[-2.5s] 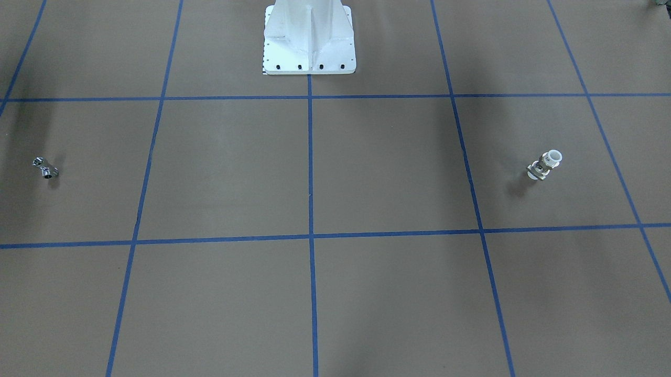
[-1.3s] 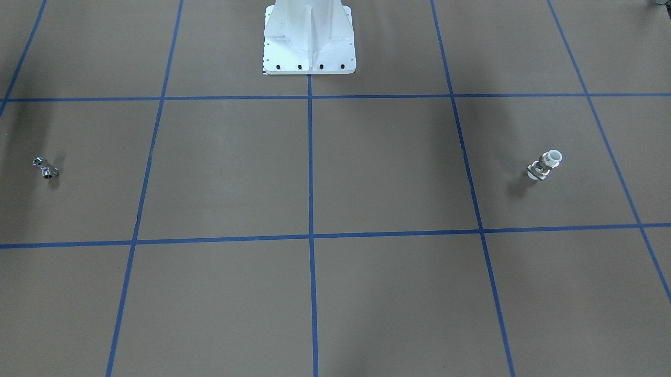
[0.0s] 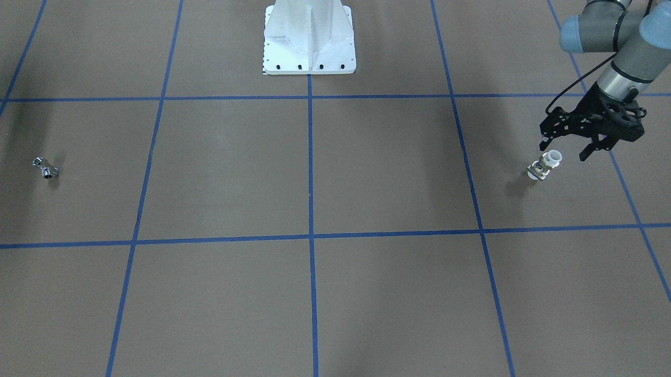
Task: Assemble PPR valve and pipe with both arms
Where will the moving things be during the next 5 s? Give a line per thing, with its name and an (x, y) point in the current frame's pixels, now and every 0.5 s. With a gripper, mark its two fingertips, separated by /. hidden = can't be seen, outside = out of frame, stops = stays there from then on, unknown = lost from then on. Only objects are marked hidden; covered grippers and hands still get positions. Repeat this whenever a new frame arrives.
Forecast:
white PPR valve: (544, 165) (544, 165) (544, 165) (544, 165) (542, 165) (540, 165) (529, 166) (443, 170) (379, 175) (344, 179) (309, 183)
robot's left gripper: (579, 160)/(542, 150) (567, 159)/(531, 149) (566, 163)/(530, 154) (566, 167)/(533, 159) (565, 171)/(534, 163) (554, 170)/(537, 166) (536, 177)/(518, 172) (471, 184)/(453, 180) (362, 173)/(345, 171) (320, 183)/(302, 182) (319, 183)/(301, 183)

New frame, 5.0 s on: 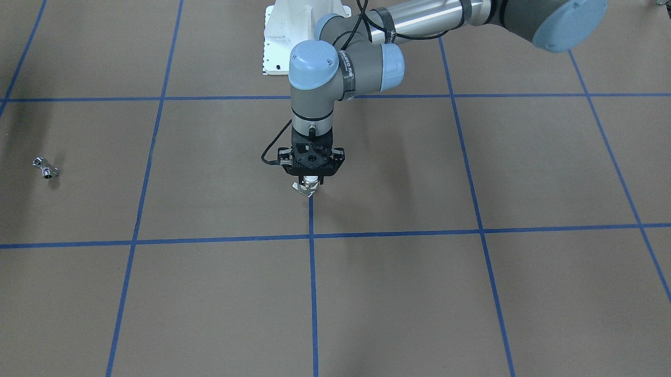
small metal pipe fitting: (45, 168) (45, 168) (45, 168) (45, 168) (45, 168) (45, 168) (45, 168) (45, 168) (45, 168) (45, 168) (58, 178)
robot's left gripper: (320, 183)/(301, 183) (329, 179)/(292, 178) (373, 169)/(332, 162) (528, 178)/(480, 165) outside/(670, 164) outside stops
robot's right gripper: outside outside outside outside outside (26, 140)/outside (42, 144)/(0, 158) (53, 159)/(12, 173) (60, 159)/(21, 173) (51, 165)/(35, 171) (53, 170)/(41, 174)

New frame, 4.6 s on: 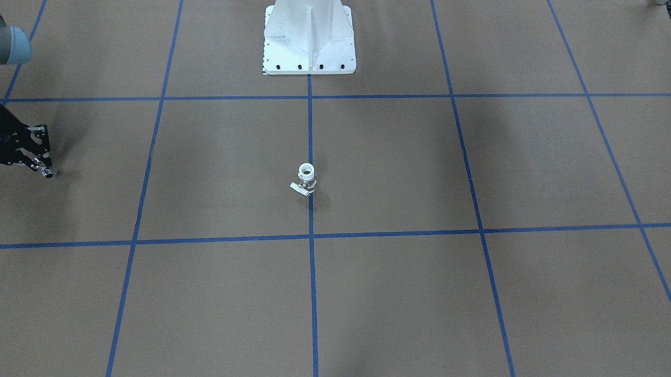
small metal pipe fitting: (45, 168) (62, 182) (93, 190) (156, 187) (232, 168) (278, 159) (295, 161) (303, 163) stops
robot's right gripper: (48, 166)/(36, 170) (59, 175)/(48, 179) (88, 190)/(76, 194) (159, 184)/(146, 186) (244, 164)/(232, 163) (299, 156)/(287, 153) (309, 160)/(297, 157) (312, 164)/(300, 161) stops

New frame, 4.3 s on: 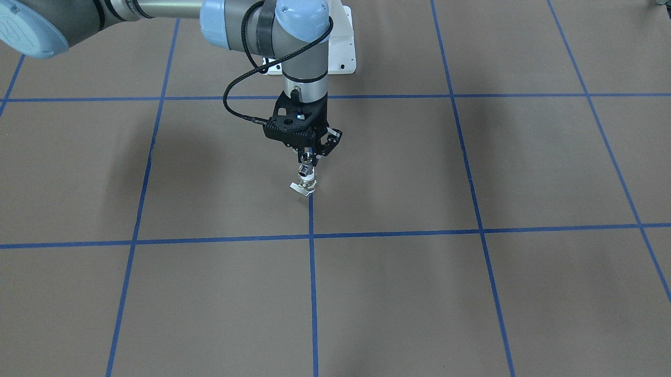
robot's right gripper: (314, 166)/(303, 164) (312, 167)/(301, 164) (311, 168)/(299, 165) (320, 168)/(291, 161) (321, 170)/(280, 162) (252, 198)/(203, 192) (81, 222)/(21, 227) outside outside outside outside

